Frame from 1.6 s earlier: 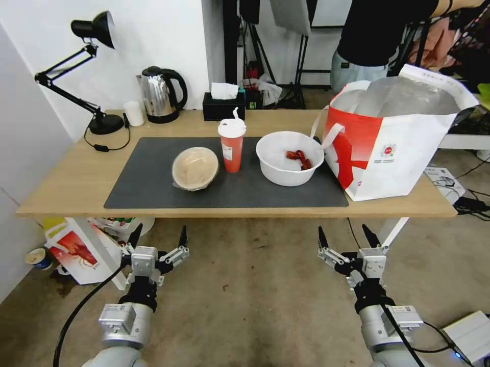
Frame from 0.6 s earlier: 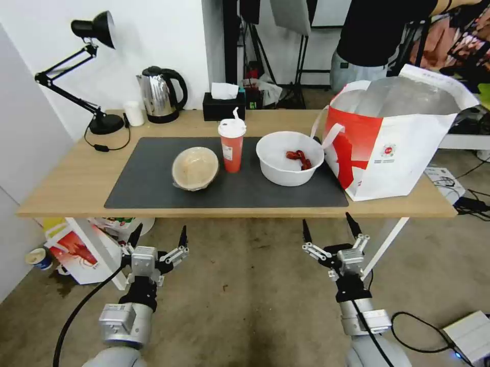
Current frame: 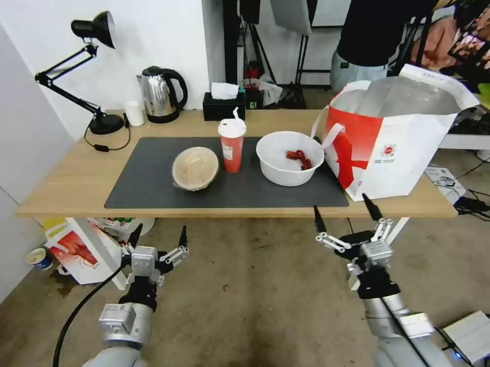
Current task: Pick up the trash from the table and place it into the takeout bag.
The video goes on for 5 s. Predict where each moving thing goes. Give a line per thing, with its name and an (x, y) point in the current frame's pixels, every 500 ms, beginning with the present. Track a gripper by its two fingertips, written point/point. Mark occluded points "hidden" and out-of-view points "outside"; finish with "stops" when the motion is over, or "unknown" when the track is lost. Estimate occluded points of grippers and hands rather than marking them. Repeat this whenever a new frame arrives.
right gripper: (315, 206)/(363, 193) (310, 197)/(352, 169) (301, 184)/(334, 145) (288, 181)/(308, 138) (283, 190)/(293, 149) (284, 177)/(291, 139) (290, 178)/(288, 142) (293, 179)/(286, 146) (294, 178)/(286, 148) (296, 181)/(288, 152) (299, 183)/(291, 157)

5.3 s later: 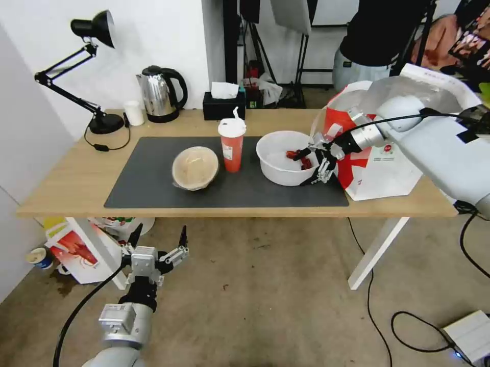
white plastic bowl with food scraps: (289, 158) (289, 158) (289, 158) (289, 158) (289, 158) (289, 158) (287, 157) (286, 157) (290, 153) (291, 142) (289, 124)
right gripper: (300, 184)/(293, 160) (298, 183)/(291, 159) (296, 183)/(289, 160) (295, 184)/(287, 161) (293, 183)/(286, 162) (289, 181)/(286, 166) (288, 179)/(289, 168) (288, 178)/(291, 168) (291, 168)/(294, 157) (293, 152)/(295, 141) (289, 133)/(295, 123)

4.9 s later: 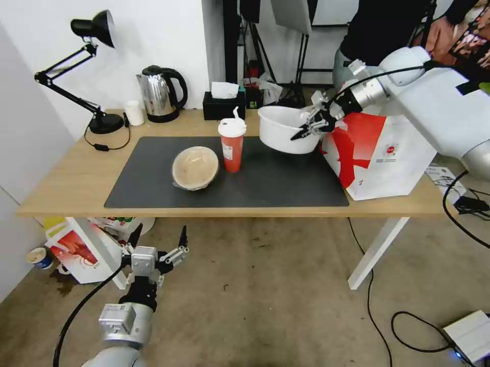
white plastic bowl with food scraps: (290, 130) (284, 100) (282, 71) (287, 52) (306, 53) (340, 59) (373, 64) (377, 70) (381, 75) (384, 81) (384, 87)
right gripper: (291, 139)/(296, 129) (283, 109)/(292, 98) (279, 80)/(290, 68) (284, 61)/(295, 49) (303, 62)/(314, 50) (336, 68)/(347, 56) (368, 73)/(381, 62) (373, 81)/(386, 69) (378, 88)/(391, 77) (381, 96)/(395, 85) (379, 107)/(393, 97)

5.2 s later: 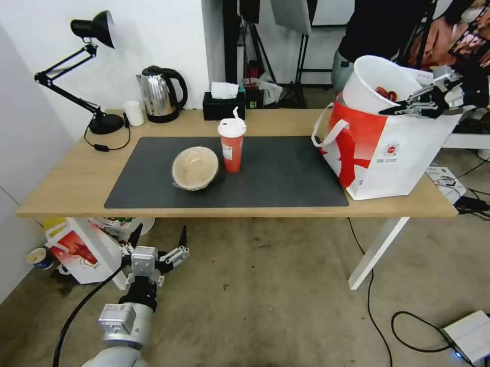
right gripper: (378, 112)/(392, 103) (374, 112)/(386, 101) (372, 112)/(375, 94) (372, 110)/(374, 85) (368, 99)/(375, 72) (367, 72)/(380, 45) (364, 37)/(387, 12) (339, 58)/(371, 39) (314, 80)/(355, 68) (311, 122)/(356, 111) (307, 165)/(356, 154)

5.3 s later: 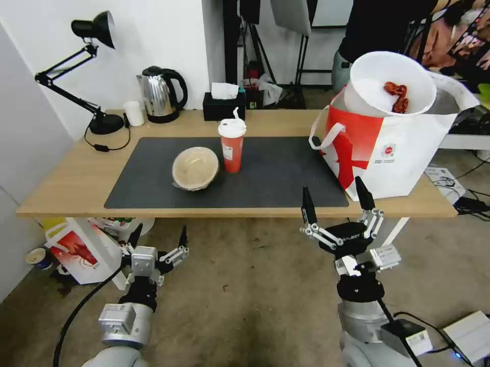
right gripper: (305, 187)/(357, 177) (307, 206)/(361, 201) (302, 216)/(356, 207) (296, 226)/(350, 214) (295, 226)/(349, 213) (292, 204)/(343, 181) (278, 188)/(318, 150) (262, 164)/(290, 129) (247, 145)/(269, 120) (238, 145)/(259, 123) (236, 148)/(257, 129)

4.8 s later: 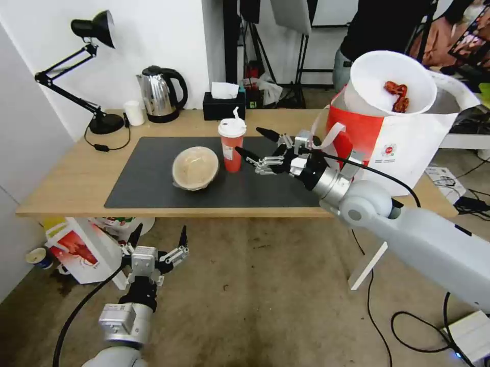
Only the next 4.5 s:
right gripper: (235, 148)/(256, 128) (237, 150)/(259, 131) (253, 140)/(276, 125) (254, 142)/(278, 130) (251, 144)/(275, 134) (246, 143)/(270, 133) (238, 144)/(261, 134) (231, 143)/(254, 133) (226, 142)/(247, 133) (220, 141)/(241, 132)

